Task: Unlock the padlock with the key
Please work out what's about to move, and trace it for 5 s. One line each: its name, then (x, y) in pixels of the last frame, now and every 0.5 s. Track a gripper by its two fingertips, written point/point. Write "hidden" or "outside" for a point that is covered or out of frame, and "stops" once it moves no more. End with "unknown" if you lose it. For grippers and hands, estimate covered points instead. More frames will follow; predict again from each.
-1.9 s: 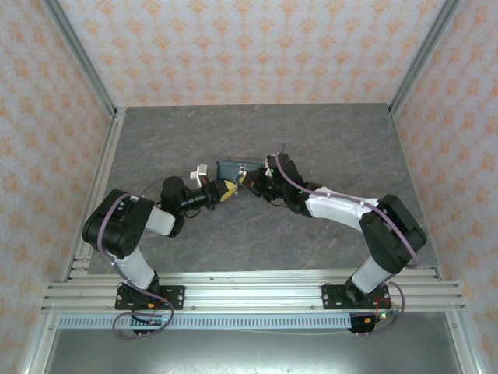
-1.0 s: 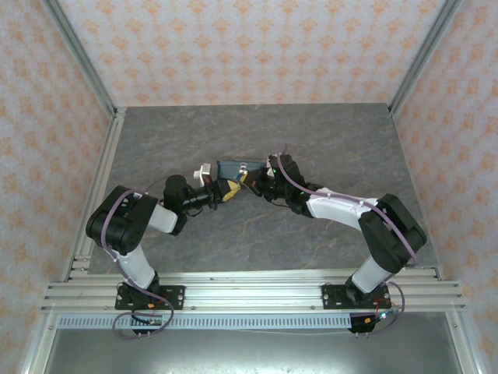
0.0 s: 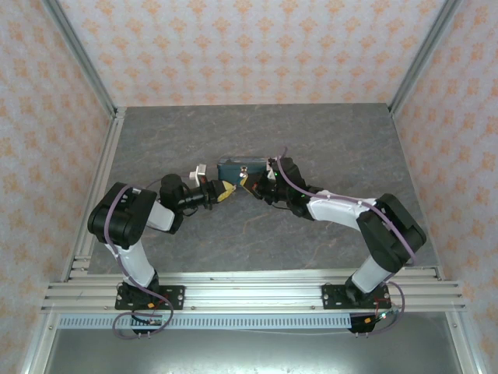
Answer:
small blue padlock: (243, 181) (243, 181) (243, 181) (242, 180) (241, 179) (241, 179) (247, 193) (247, 197) (247, 197) hidden hidden
small silver key: (236, 187) (236, 187) (237, 188) (237, 188) (237, 188) (235, 187) (228, 189) (226, 194) (224, 203) stops
robot's left gripper: (232, 187)/(232, 187) (232, 190)/(232, 190) (233, 189)/(233, 189) (235, 189)/(235, 189) (234, 188)/(234, 188) (233, 187)/(233, 187) (225, 189)/(225, 189) (225, 197)/(225, 198) (222, 201)/(223, 201) stops
robot's right gripper: (243, 183)/(243, 184) (242, 184)/(243, 184) (243, 183)/(243, 183) (244, 182)/(244, 182) (244, 183)/(244, 183) (244, 183)/(244, 183) (252, 193)/(252, 193) (248, 187)/(258, 189) (230, 197)/(235, 197) (227, 202)/(230, 201) (228, 201)/(228, 201)

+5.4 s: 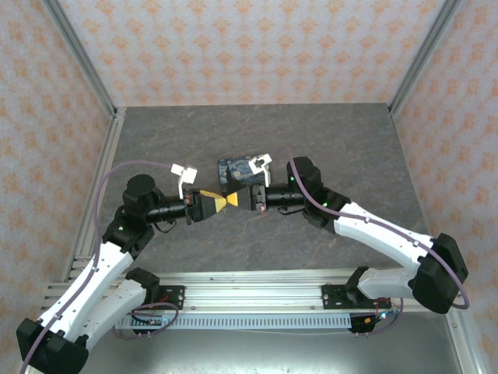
small silver key: (226, 203) (227, 202) (227, 201) (226, 199) (219, 203) (209, 212) (205, 208) (205, 208) (204, 210) (208, 211) (216, 210)
robot's left gripper: (223, 198)/(225, 201) (223, 199)/(225, 201) (224, 199)/(225, 201) (224, 200)/(224, 200) (215, 202)/(215, 202) (206, 212)/(206, 212) (202, 210)/(202, 210) (202, 210)/(202, 210) (201, 212)/(201, 212) (203, 215)/(203, 215) (213, 214)/(214, 214)
robot's right gripper: (229, 199)/(229, 199) (230, 197)/(230, 197) (229, 196)/(229, 196) (230, 196)/(230, 196) (241, 195)/(256, 193) (252, 207)/(271, 206) (241, 201)/(259, 199) (242, 202)/(258, 200) (240, 198)/(250, 197) (242, 196)/(247, 196) (242, 190)/(246, 190)

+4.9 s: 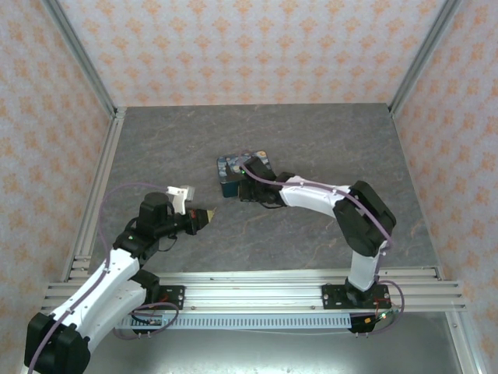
blue Starry Night tin box: (244, 173) (239, 171) (236, 167) (237, 171) (237, 171) (237, 171) (238, 172) (238, 172) (237, 171) (240, 174) (240, 178)
small blue padlock: hidden (237, 185) (232, 178) (233, 181) (233, 181) (233, 180) (233, 181) (233, 182) (233, 182) (235, 185) (235, 198)
small silver key: (214, 210) (221, 210) (225, 205) (227, 194) (226, 190) (226, 190) (228, 191) (228, 190) (229, 189) (232, 192) (233, 204)
robot's left gripper: (211, 213)/(211, 213) (219, 210)/(219, 210) (223, 206)/(223, 206) (226, 195)/(226, 195) (223, 190)/(223, 190) (225, 192)/(225, 192) (226, 192)/(226, 193) (225, 192)/(226, 192) (227, 191)/(227, 191) (231, 192)/(231, 192) (233, 207)/(234, 207)
robot's right gripper: (243, 192)/(247, 192) (239, 185)/(242, 186) (233, 179)/(236, 180) (233, 182)/(236, 183) (234, 181)/(237, 183) (234, 181)/(237, 183) (234, 182)/(236, 183) (234, 182)/(236, 184) (233, 183)/(235, 184) (234, 185)/(237, 186) (236, 199)/(238, 200)

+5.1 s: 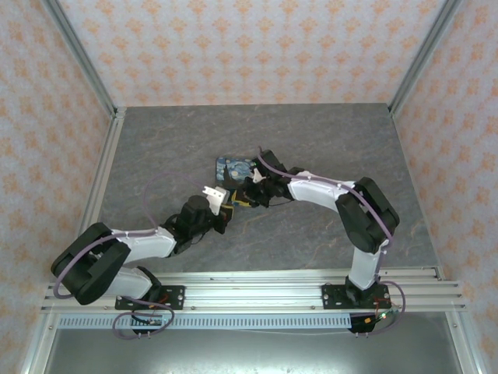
blue Starry Night tin box: (240, 179) (238, 181) (236, 181) (235, 180) (235, 178) (235, 178) (235, 178) (235, 179) (235, 181) (233, 183) (230, 186)
robot's left gripper: (233, 209)/(233, 209) (234, 213)/(234, 213) (233, 213)/(238, 219) (213, 206)/(224, 210) (223, 214)/(230, 216) (226, 208)/(232, 209) (234, 208)/(234, 208) (236, 209)/(236, 209) (243, 213)/(243, 213) (239, 212)/(240, 212) (238, 210)/(238, 210)
robot's right gripper: (235, 200)/(238, 202) (234, 203)/(237, 204) (235, 204)/(238, 206) (236, 203)/(238, 204) (237, 202)/(239, 203) (237, 202)/(239, 203) (237, 202)/(239, 203) (238, 202)/(240, 203) (244, 206)/(246, 207) (244, 206)/(246, 207) (240, 202)/(245, 206)

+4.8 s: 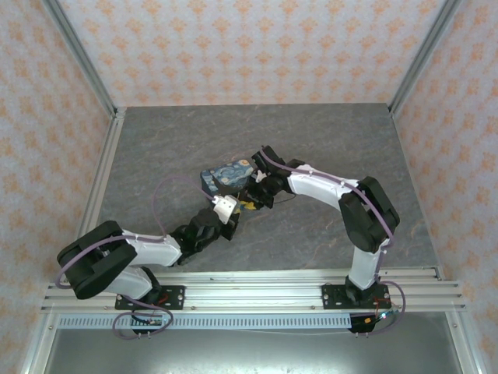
blue Starry Night tin box: (230, 184) (231, 189) (231, 189) (231, 189) (230, 189) (223, 189) (215, 191) stops
small blue padlock: (241, 206) (239, 213) (238, 213) (238, 214) (235, 215) (223, 212) (209, 217) (209, 217) (207, 215) stops
small silver key: (239, 212) (236, 220) (235, 220) (235, 221) (232, 221) (222, 219) (208, 224) (209, 224) (208, 222) stops
robot's left gripper: (238, 210)/(238, 210) (234, 220)/(234, 220) (234, 220)/(234, 220) (232, 219)/(232, 219) (233, 219)/(233, 219) (220, 217)/(220, 217) (205, 222)/(205, 222) (207, 225)/(207, 225) (209, 223)/(209, 223) (205, 222)/(205, 222) (203, 220)/(203, 220)
robot's right gripper: (240, 203)/(244, 205) (236, 199)/(245, 205) (242, 196)/(251, 202) (246, 209)/(255, 215) (248, 210)/(256, 218) (247, 208)/(254, 217) (244, 211)/(251, 219) (235, 219)/(243, 226) (233, 219)/(240, 226) (234, 218)/(242, 224) (237, 212)/(245, 218)

